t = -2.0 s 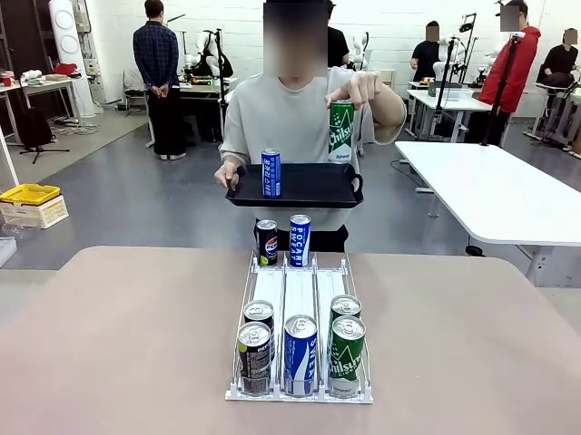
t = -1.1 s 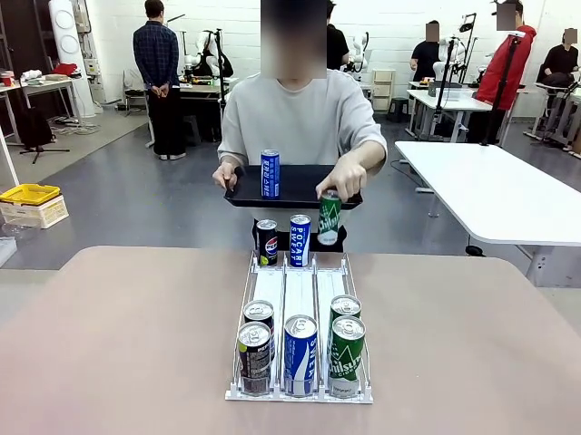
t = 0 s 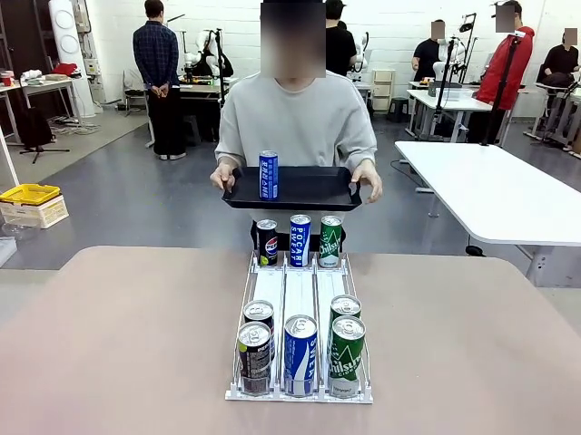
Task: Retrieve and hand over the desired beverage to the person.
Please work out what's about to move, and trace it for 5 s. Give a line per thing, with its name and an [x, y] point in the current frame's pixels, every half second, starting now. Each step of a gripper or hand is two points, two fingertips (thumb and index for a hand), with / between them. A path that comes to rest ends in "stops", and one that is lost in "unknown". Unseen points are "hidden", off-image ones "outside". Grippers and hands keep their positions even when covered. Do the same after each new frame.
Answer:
blue Pocari Sweat can: [269, 176] [269, 173] [267, 174] [271, 172] [275, 169] stops
hand on the left: [225, 180]/[221, 189] [226, 179]/[221, 188] [224, 179]/[221, 188] [227, 178]/[223, 186] [231, 174]/[228, 184] stops
hand on the right: [353, 180]/[370, 201] [357, 182]/[361, 191] [357, 183]/[360, 193] [361, 179]/[366, 188] [366, 176]/[371, 184] [369, 176]/[373, 184] outside outside outside outside outside
robot's right gripper: outside [534, 201]/[490, 197] [456, 236]/[401, 237] [404, 253]/[352, 249] [408, 249]/[355, 246] [403, 260]/[350, 256] [395, 317]/[337, 316] [383, 325]/[327, 317] [381, 332]/[327, 324] stops

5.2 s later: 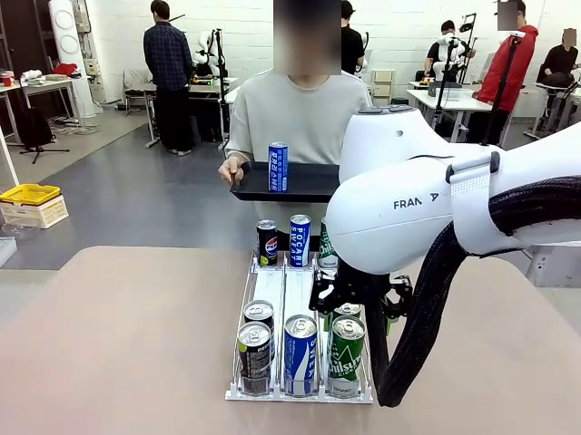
green Chilsung Cider can: [346, 357] [346, 357] [347, 357] [348, 357] [347, 352] [354, 315] [357, 219] [348, 169] [345, 164] stops
green Chilsung Cider can: [343, 334] [343, 334] [343, 334] [343, 334] [344, 335] [345, 347] [346, 357] stops
blue Pocari Sweat can: [278, 167] [278, 167] [278, 167] [278, 168] [278, 169] [278, 168] [278, 165] [275, 159] [270, 167] [267, 185] [267, 197]
black serving tray: [300, 181] [299, 181] [299, 182] [299, 183] [299, 183] [300, 182] [301, 180] [301, 176] [299, 187] [298, 206] [299, 217]
hand on the left: [233, 172]/[230, 182] [234, 171]/[230, 181] [234, 172]/[230, 182] [235, 172]/[230, 183] [236, 173]/[230, 183] [237, 173]/[231, 182] [238, 171]/[230, 179] [234, 165]/[225, 173] [224, 171]/[213, 180] [215, 187]/[203, 196] [213, 198]/[201, 209]
hand on the right: outside outside outside outside outside outside [374, 169]/[378, 183] [373, 163]/[380, 181] [377, 169]/[388, 193] [385, 182]/[397, 212] [392, 186]/[401, 220]
robot's right gripper: [382, 333]/[328, 328] [381, 338]/[328, 334] [369, 344]/[336, 344] [361, 346]/[341, 346] [358, 346]/[344, 346] [375, 315]/[339, 316] [390, 191]/[345, 189] [373, 146]/[334, 143] stops

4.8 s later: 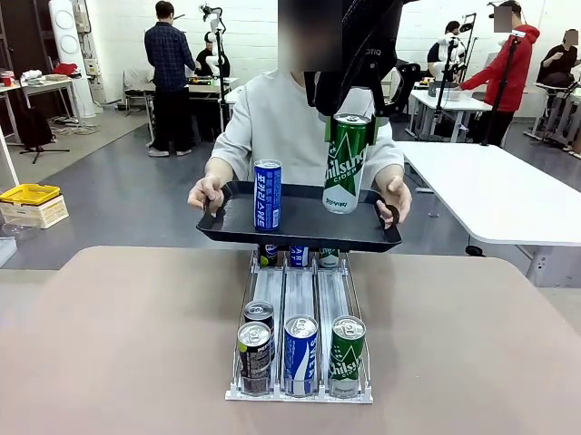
green Chilsung Cider can: [345, 163] [345, 163] [344, 166] [343, 169] [338, 175] [335, 187] [334, 194] [332, 200] [331, 201] [331, 198] [331, 195]
hand on the left: [213, 197]/[202, 207] [212, 201]/[201, 212] [207, 204]/[196, 215] [204, 207]/[193, 217] [208, 204]/[197, 214] [211, 201]/[200, 211] [212, 199]/[200, 209] [212, 200]/[200, 210] [213, 200]/[201, 210] [214, 197]/[203, 207] [215, 195]/[204, 205]
hand on the right: [390, 188]/[400, 220] [395, 184]/[403, 220] [390, 184]/[399, 222] [389, 184]/[398, 223] [396, 183]/[400, 222] [403, 181]/[403, 221] [405, 180]/[403, 220] [404, 182]/[401, 223] [403, 182]/[400, 224] [402, 179]/[399, 220] [401, 175]/[398, 216]
robot's right gripper: [369, 144]/[331, 141] [369, 144]/[331, 141] [368, 146]/[330, 143] [365, 151]/[331, 148] [357, 160]/[327, 157] [352, 171]/[324, 170] [349, 180]/[322, 179] [348, 185]/[321, 185] [351, 186]/[313, 186] [354, 185]/[310, 184] [355, 179]/[310, 179]

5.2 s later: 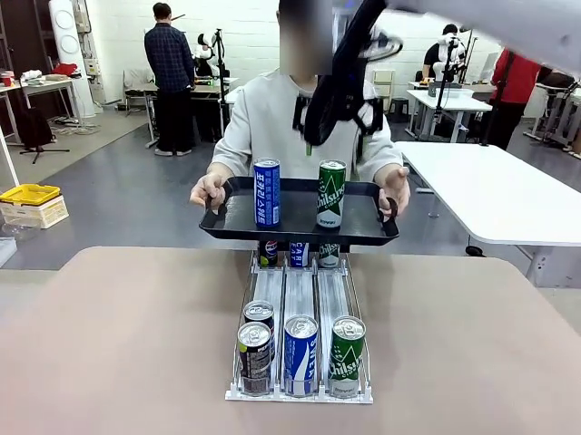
green Chilsung Cider can: [330, 194] [353, 181] [376, 167] [389, 160] hidden hidden [491, 165] [499, 172] [504, 178] stops
blue Pocari Sweat can: [267, 193] [297, 182] [327, 171] [345, 164] hidden hidden [511, 176] [518, 184] [523, 190] stops
black serving tray: [300, 210] [319, 198] [338, 186] [372, 175] [416, 168] [446, 169] [478, 180] [497, 193] [502, 200] stops
hand on the left: [215, 194]/[204, 204] [244, 187]/[237, 197] [273, 180]/[269, 190] [323, 174]/[322, 184] [384, 173]/[386, 183] [429, 180]/[431, 188] [498, 192]/[495, 199] [532, 207]/[526, 214] [535, 215]/[528, 222] stops
hand on the right: [401, 174]/[398, 215] [403, 162]/[403, 193] [405, 150]/[408, 171] [408, 139]/[416, 153] [412, 134]/[424, 145] [420, 137]/[433, 147] [446, 152]/[458, 161] [466, 162]/[477, 172] [469, 173]/[482, 176] [467, 179]/[483, 177] [467, 179]/[483, 177]
robot's right gripper: [359, 156]/[311, 154] [404, 142]/[348, 135] [439, 225]/[384, 219] [438, 224]/[382, 217] [438, 224]/[382, 217] [438, 224]/[382, 217] [456, 203]/[403, 198] [516, 158]/[497, 142] outside outside outside

